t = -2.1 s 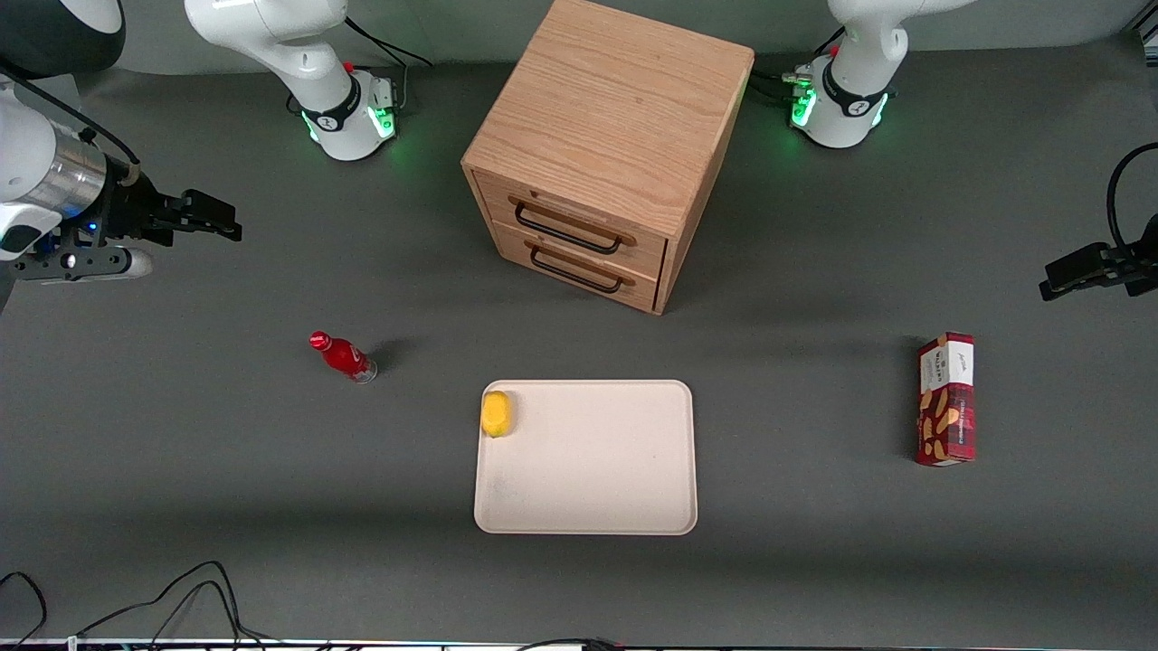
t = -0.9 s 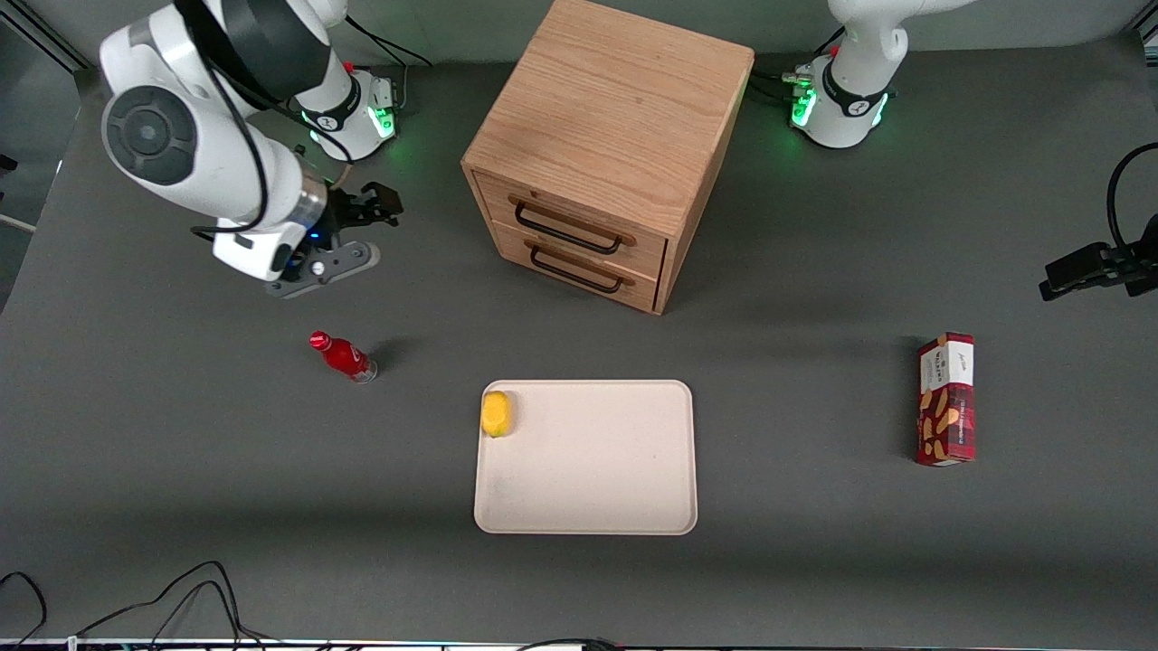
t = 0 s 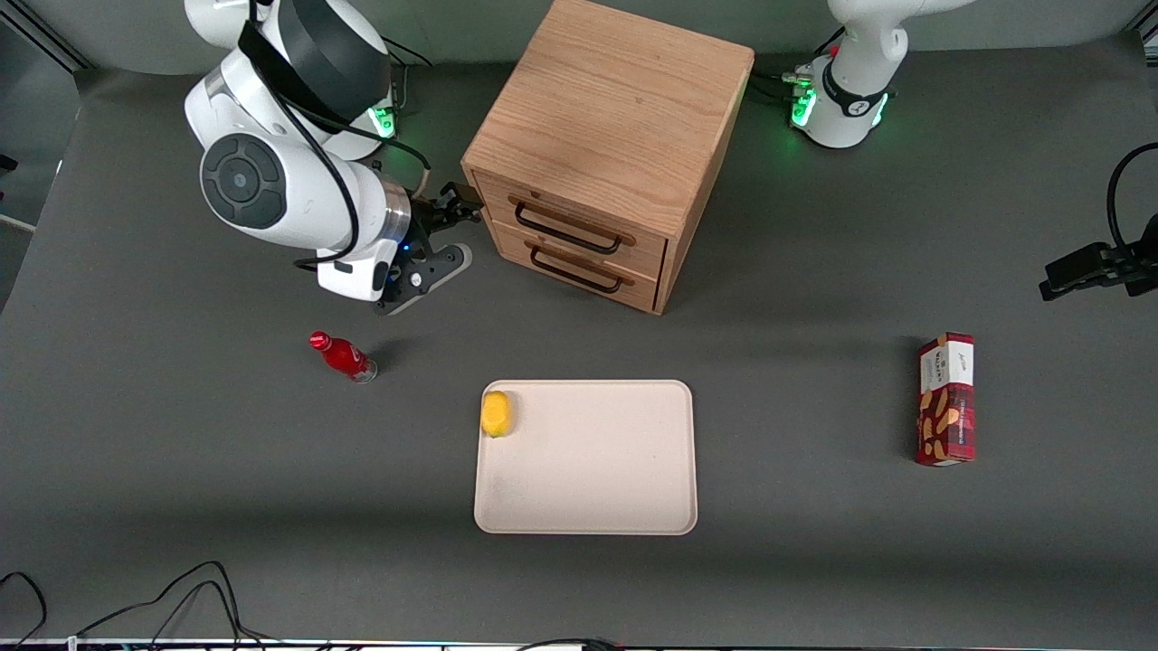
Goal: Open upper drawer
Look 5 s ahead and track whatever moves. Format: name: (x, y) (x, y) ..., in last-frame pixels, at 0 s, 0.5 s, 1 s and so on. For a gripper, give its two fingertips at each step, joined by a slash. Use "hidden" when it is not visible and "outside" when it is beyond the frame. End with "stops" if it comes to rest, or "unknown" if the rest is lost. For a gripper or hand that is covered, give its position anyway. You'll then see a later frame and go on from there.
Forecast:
upper wooden drawer with black handle: (606, 156) (606, 156) (606, 156) (606, 156) (606, 156) (606, 156) (606, 156) (606, 156) (605, 157) (603, 159) (595, 176)
gripper: (424, 251)/(474, 217) (483, 259)/(531, 219) (520, 279)/(554, 228) (524, 285)/(554, 232) (531, 286)/(559, 234) (541, 280)/(567, 229) (543, 279)/(569, 229) (544, 284)/(569, 234) (544, 286)/(569, 236) (542, 293)/(566, 242) (528, 312)/(553, 263)

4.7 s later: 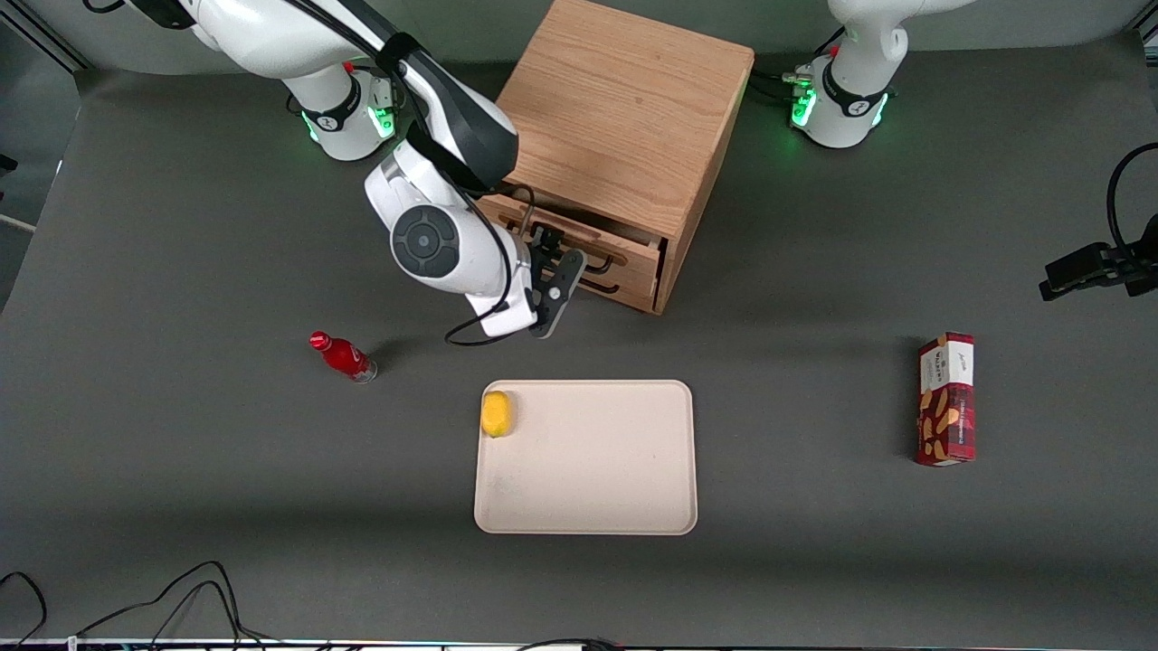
upper wooden drawer with black handle: (599, 168) (592, 183) (586, 195) (581, 206) (578, 210) (577, 213) (572, 222) (566, 233) (562, 244) (556, 255) (551, 266)
gripper: (533, 303)/(558, 254) (523, 319)/(549, 270) (519, 330)/(546, 281) (509, 340)/(535, 290) (501, 348)/(528, 297) (496, 352)/(524, 302) (487, 360)/(515, 311) (480, 374)/(509, 325) (474, 384)/(505, 335) (461, 396)/(494, 348) (454, 408)/(487, 360)

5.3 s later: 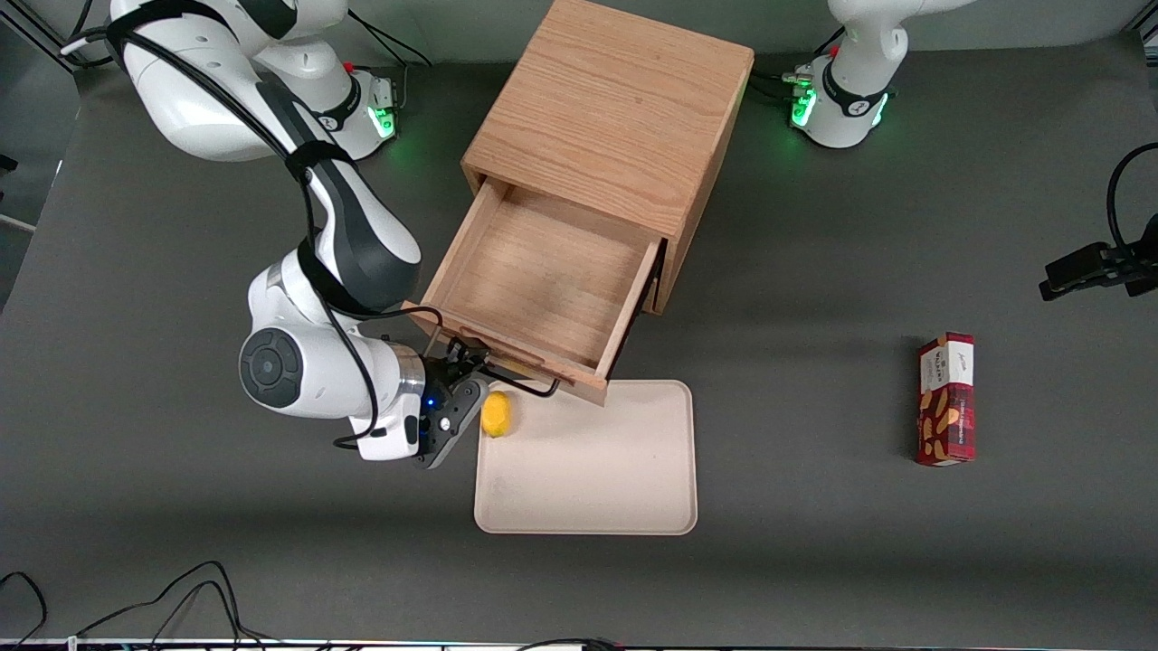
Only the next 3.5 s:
upper wooden drawer with black handle: (548, 271) (544, 281) (540, 288) stops
gripper: (455, 416)/(489, 368) (457, 428)/(491, 381) (448, 438)/(484, 392) (442, 443)/(479, 398) (436, 436)/(473, 388) (410, 398)/(449, 344) (301, 327)/(349, 277) (183, 261)/(241, 239)

